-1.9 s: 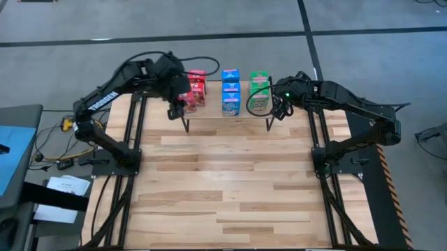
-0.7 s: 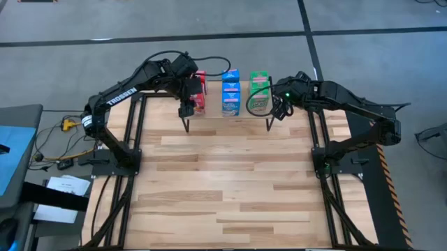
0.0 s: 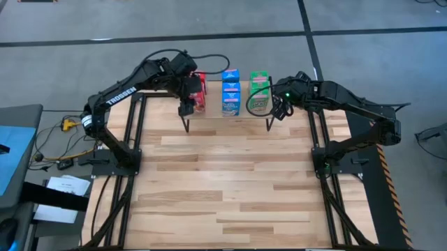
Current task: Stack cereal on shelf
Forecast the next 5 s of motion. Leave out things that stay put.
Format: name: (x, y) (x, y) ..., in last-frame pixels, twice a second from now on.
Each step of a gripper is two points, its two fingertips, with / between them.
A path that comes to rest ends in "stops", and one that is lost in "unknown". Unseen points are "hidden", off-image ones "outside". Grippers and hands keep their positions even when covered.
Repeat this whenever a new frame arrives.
robot's left gripper: (195, 94)/(196, 103) (195, 94)/(196, 103) (195, 94)/(196, 103) (194, 94)/(196, 104) (193, 91)/(195, 103) (193, 91)/(195, 104) (194, 93)/(196, 105) (193, 91)/(195, 104) (191, 84)/(194, 98) (173, 90)/(178, 103) (176, 87)/(181, 99)

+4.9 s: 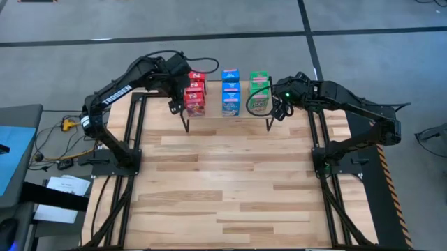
robot's left gripper: (175, 89)/(180, 101) (180, 86)/(185, 98) (178, 86)/(182, 99) (178, 91)/(183, 104) (186, 93)/(191, 105) (183, 94)/(188, 106) (184, 93)/(190, 106) (181, 91)/(187, 104) (182, 92)/(187, 105) (177, 86)/(183, 99) (161, 76)/(170, 89)

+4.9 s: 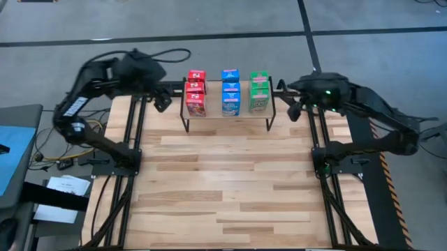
robot's left gripper: (162, 78)/(171, 90) (164, 80)/(172, 93) (168, 100)/(174, 113) (169, 119)/(172, 131) (166, 127)/(169, 137) (170, 132)/(174, 141) (170, 131)/(174, 140) (168, 127)/(173, 137) stops
robot's right gripper: (279, 97)/(287, 86) (282, 109)/(287, 98) (284, 123)/(285, 111) (288, 130)/(288, 119) (288, 138)/(287, 128) (288, 138)/(286, 129) (287, 133)/(287, 125) (280, 133)/(281, 126) (278, 136)/(280, 128) (274, 142)/(276, 133) (274, 142)/(276, 133)

